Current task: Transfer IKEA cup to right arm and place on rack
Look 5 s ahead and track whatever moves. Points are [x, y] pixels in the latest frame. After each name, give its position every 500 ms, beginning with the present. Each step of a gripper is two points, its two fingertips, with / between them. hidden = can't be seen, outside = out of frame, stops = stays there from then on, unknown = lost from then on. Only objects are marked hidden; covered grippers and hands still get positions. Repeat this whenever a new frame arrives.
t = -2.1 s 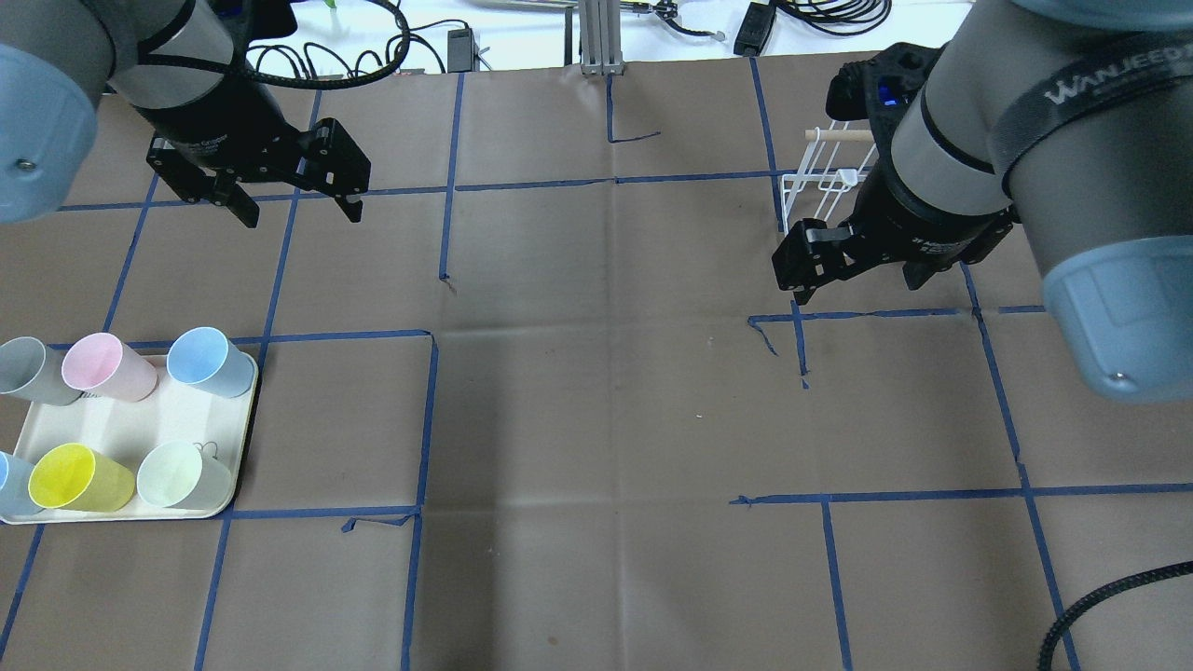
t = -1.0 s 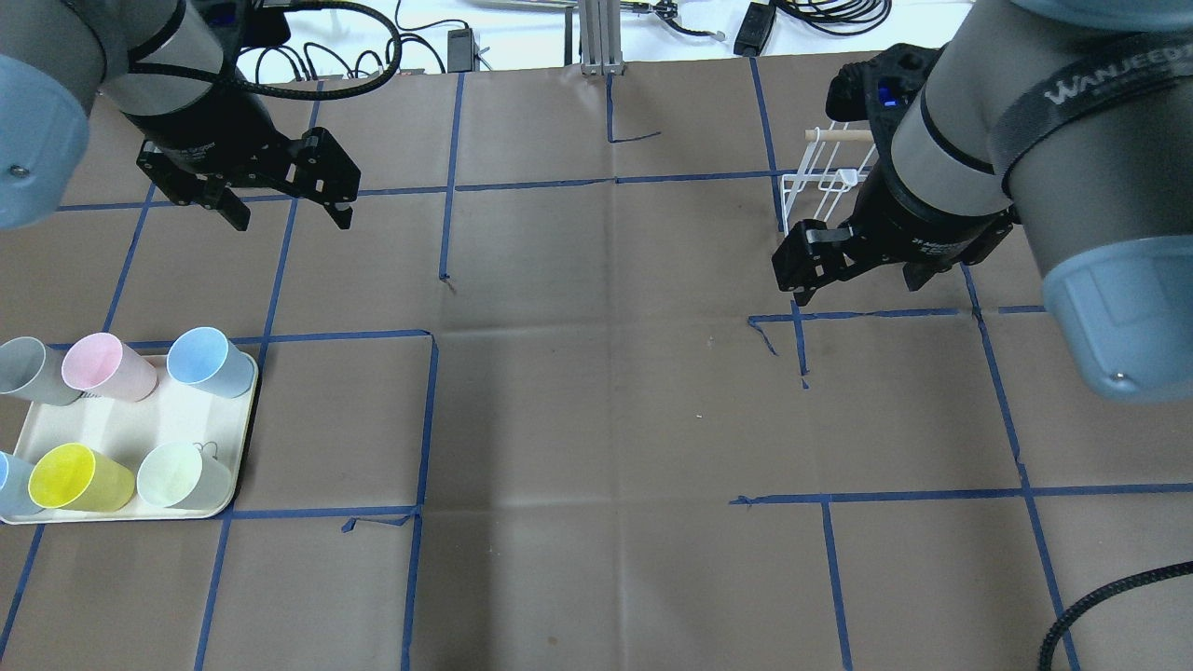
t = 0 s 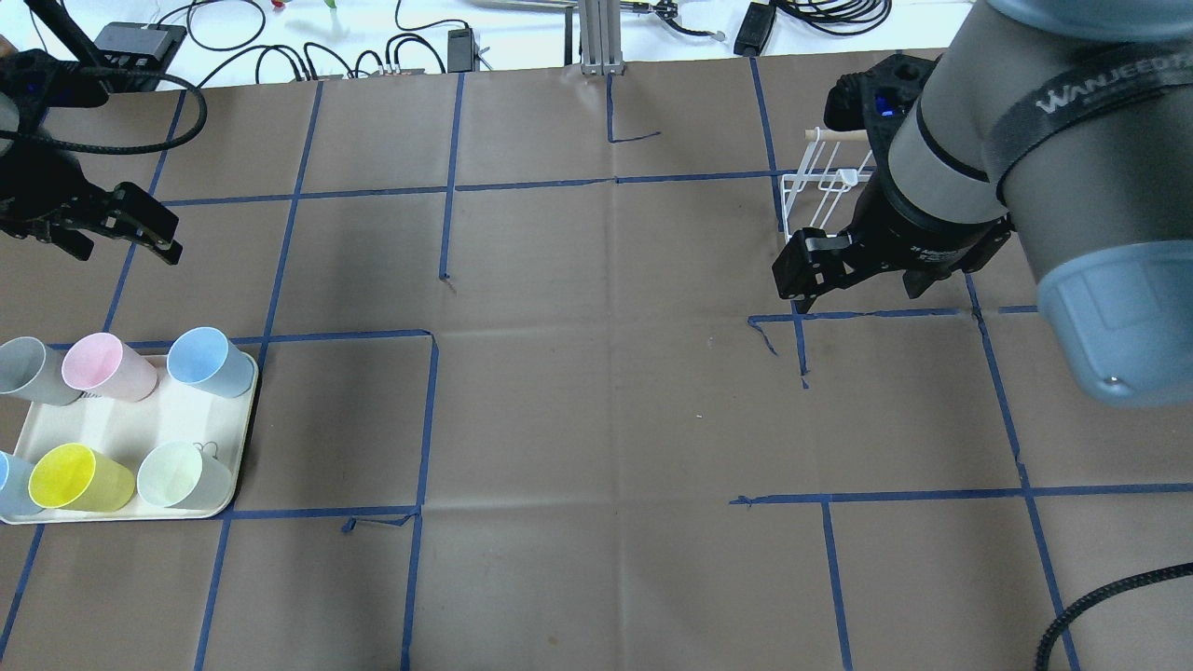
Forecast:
light blue cup: [211, 362] [211, 362] [211, 362] [211, 362] [211, 362] [200, 353] [182, 339] [165, 325] [120, 248] [186, 187] [253, 126]
robot's left gripper: [91, 255]/[174, 259] [110, 307]/[187, 309] [139, 326]/[213, 325] [180, 355]/[247, 353] [201, 371]/[265, 370] [212, 371]/[258, 370] [227, 364]/[232, 364] [185, 319]/[187, 319] [133, 236]/[135, 236] [155, 160]/[157, 160] [242, 111]/[244, 111]
robot's right gripper: [801, 304]/[902, 291] [805, 299]/[907, 287] [740, 228]/[835, 235] [709, 204]/[788, 243] [693, 174]/[755, 235] [692, 159]/[740, 231] [677, 187]/[706, 259] [668, 194]/[693, 266] [663, 197]/[688, 269] [649, 205]/[674, 275] [648, 203]/[673, 273]

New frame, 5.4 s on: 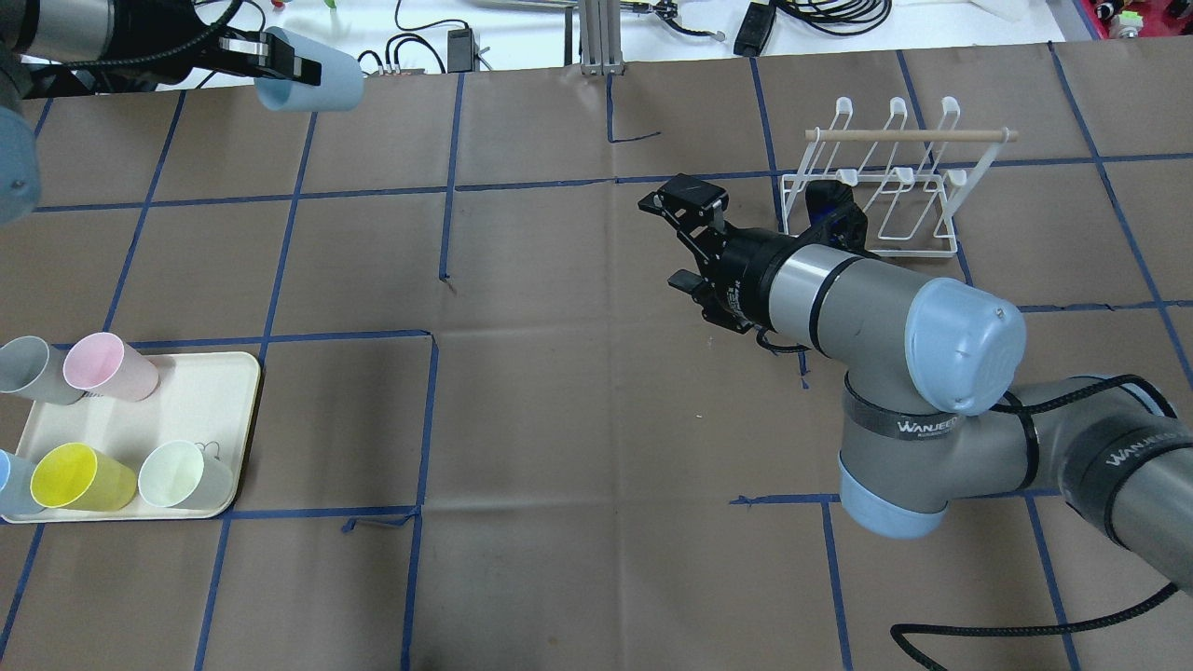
light blue cup: [309, 75] [385, 95] [461, 116] [531, 136] [570, 149] [586, 156] [595, 162] stops
robot's left gripper: [318, 75]/[319, 75] [397, 98]/[399, 98] [475, 142]/[476, 143] [537, 159]/[539, 160] [590, 174]/[591, 175] [600, 180]/[601, 181] [606, 189]/[607, 190] stops
robot's right gripper: [648, 203]/[673, 273] [651, 199]/[676, 270] [658, 191]/[681, 263] [659, 195]/[683, 267] [653, 206]/[678, 278] [649, 181]/[669, 256] [635, 154]/[649, 232] [615, 136]/[627, 214] [611, 138]/[623, 215] [598, 135]/[611, 212] [595, 137]/[605, 206]

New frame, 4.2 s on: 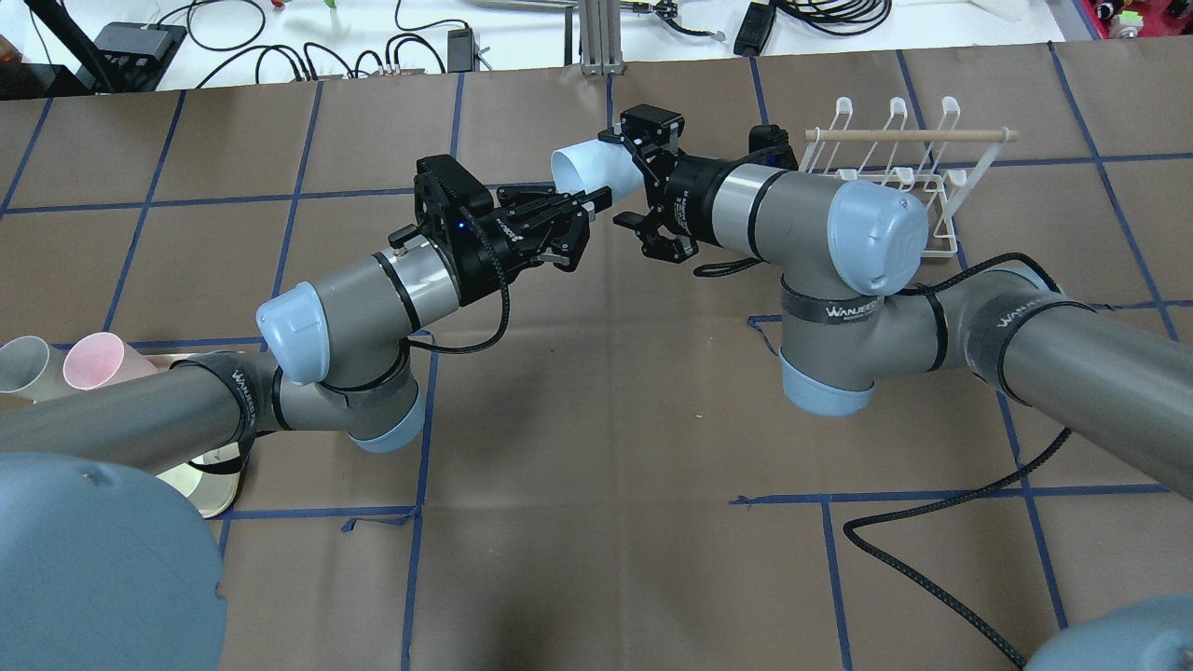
light blue cup: [596, 170] [596, 170] [598, 171] [598, 172] [603, 170] [630, 158] [711, 111] [775, 54] [832, 27] [862, 30] [863, 50]
robot's left gripper: [608, 192]/[610, 193] [608, 191]/[610, 192] [609, 191]/[610, 192] [606, 186]/[611, 190] [578, 170]/[617, 198] [502, 164]/[549, 190] [433, 147]/[476, 160] [394, 89]/[440, 79] [379, 122]/[437, 105] [329, 187]/[399, 170] [280, 219]/[367, 208]
robot's right gripper: [606, 137]/[618, 214] [596, 135]/[608, 209] [594, 140]/[603, 200] [593, 140]/[602, 198] [594, 140]/[602, 197] [623, 120]/[635, 175] [696, 82]/[727, 120] [754, 31]/[801, 48] outside/[861, 7] [841, 15]/[894, 18] [837, 45]/[887, 47]

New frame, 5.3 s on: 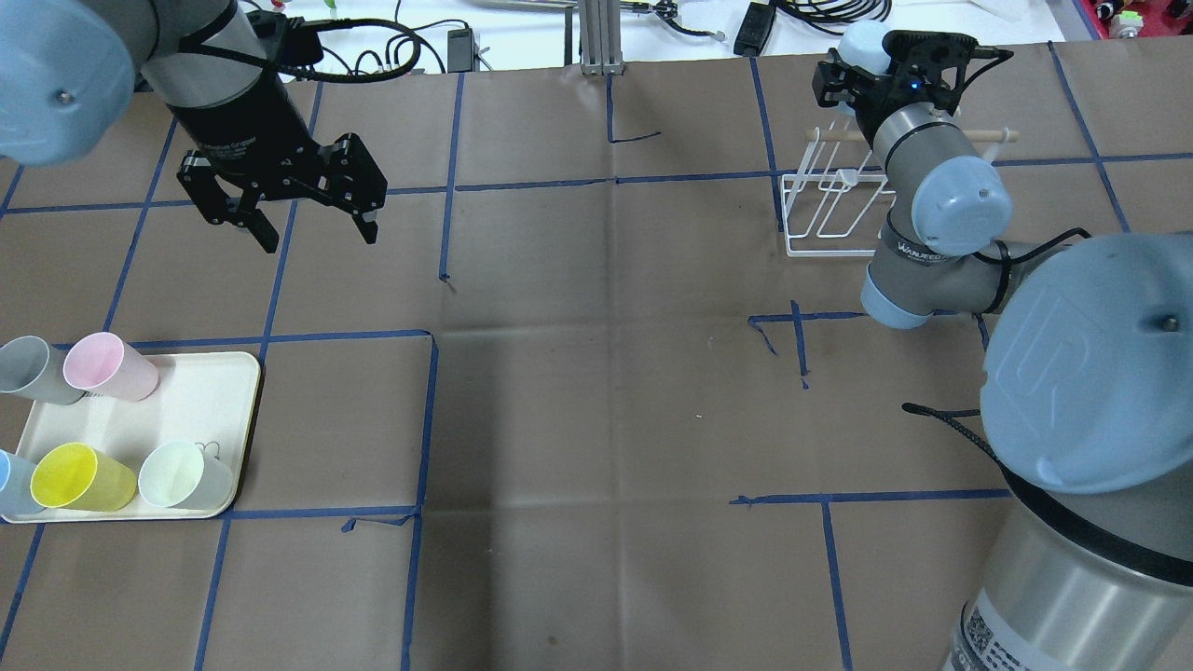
light blue cup: [859, 62] [853, 82] [840, 120] [839, 129] [839, 129] hidden [839, 129] stops
pale greenish-white cup: [183, 477] [183, 477] [183, 477] [183, 477] [183, 477] [183, 477] [183, 477] [183, 477] [176, 479] [165, 481] [138, 421]
robot's left gripper: [279, 247]/[370, 238] [276, 257]/[365, 252] [197, 282]/[286, 277] [87, 369]/[173, 364] [44, 436]/[131, 431] [99, 460]/[178, 455] [144, 472]/[217, 467] [167, 478]/[236, 473] [175, 484]/[230, 481] [187, 484]/[193, 483] [163, 428]/[165, 428]
robot's right gripper: [833, 55]/[884, 58] [826, 74]/[875, 77] [816, 84]/[881, 89] [816, 67]/[883, 72] [797, 11]/[870, 14] [696, 8]/[764, 26] [632, 12]/[684, 59] [621, 5]/[668, 61] [612, 5]/[659, 62] [605, 7]/[651, 66] [604, 7]/[650, 66]

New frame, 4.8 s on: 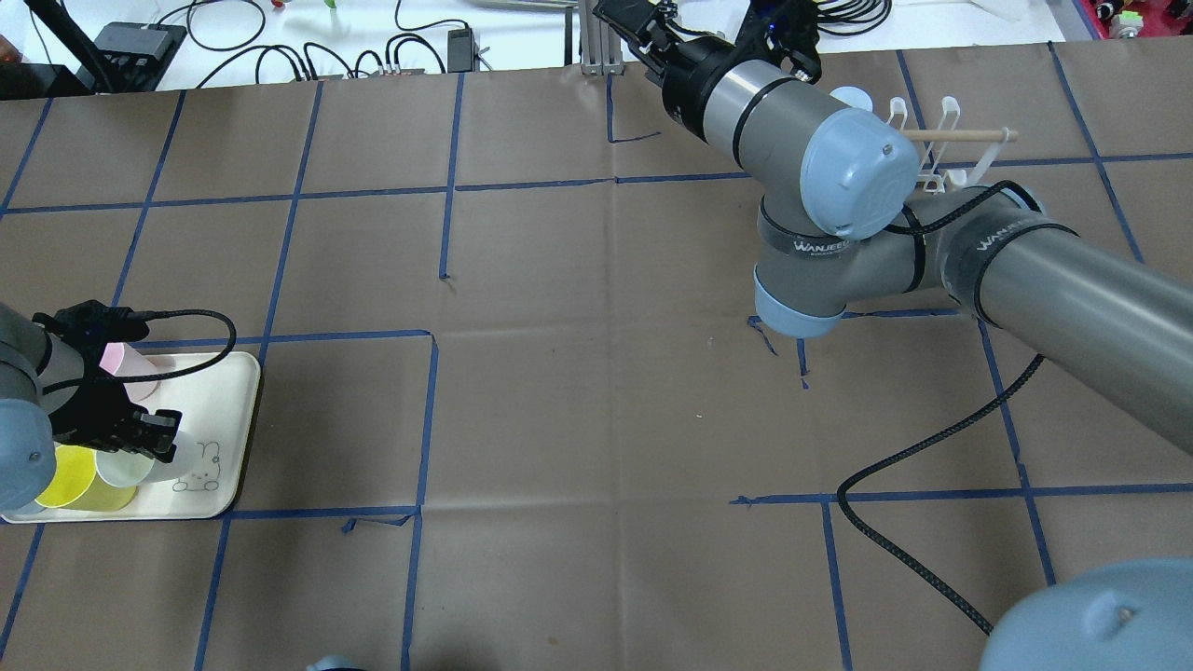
pale greenish-white cup: [145, 455] [123, 353] [157, 225] [229, 119] [302, 95] [367, 95] [421, 105] [488, 128] [535, 142] [557, 147] [559, 147]
robot's left gripper: [168, 454]/[170, 453] [144, 354]/[146, 354] [152, 220]/[154, 220] [234, 113]/[235, 112] [315, 93]/[316, 94] [373, 120]/[374, 121] [426, 136]/[427, 137] [497, 159]/[498, 160] [541, 174]/[543, 175] [559, 179]/[560, 180] [559, 178]/[560, 180]
robot's right gripper: [604, 7]/[650, 66] [602, 8]/[648, 67] [596, 10]/[643, 69] [606, 17]/[650, 80] [630, 51]/[668, 118] [633, 53]/[667, 124] [632, 58]/[658, 134] [638, 68]/[651, 148] [633, 90]/[642, 169] [628, 87]/[637, 166] [608, 96]/[619, 174]

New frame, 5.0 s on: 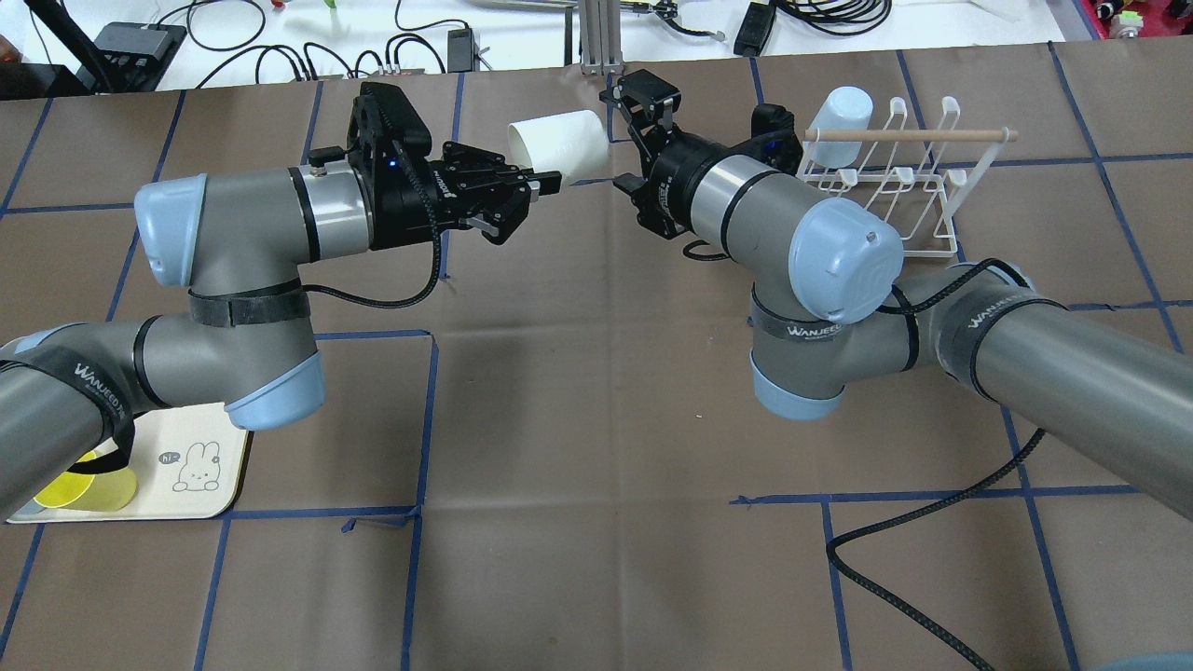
pale greenish-white cup: [559, 147] [558, 147] [557, 147] [557, 147] [556, 147] [555, 147] [557, 146] [584, 129] [667, 91] [767, 66] [863, 52]
robot's left gripper: [559, 178]/[560, 180] [559, 177]/[560, 179] [559, 177]/[560, 178] [558, 176]/[560, 178] [558, 175]/[560, 177] [556, 171]/[561, 177] [541, 159]/[564, 184] [454, 128]/[496, 168] [382, 121]/[432, 152] [338, 152]/[396, 160] [319, 201]/[386, 204]
robot's right gripper: [609, 95]/[620, 174] [581, 88]/[595, 167] [568, 97]/[584, 175] [559, 94]/[574, 172] [556, 100]/[569, 166] [554, 107]/[565, 162] [554, 107]/[566, 162] [577, 84]/[588, 140] [665, 42]/[678, 94] [755, 24]/[790, 50] [839, 23]/[891, 22]

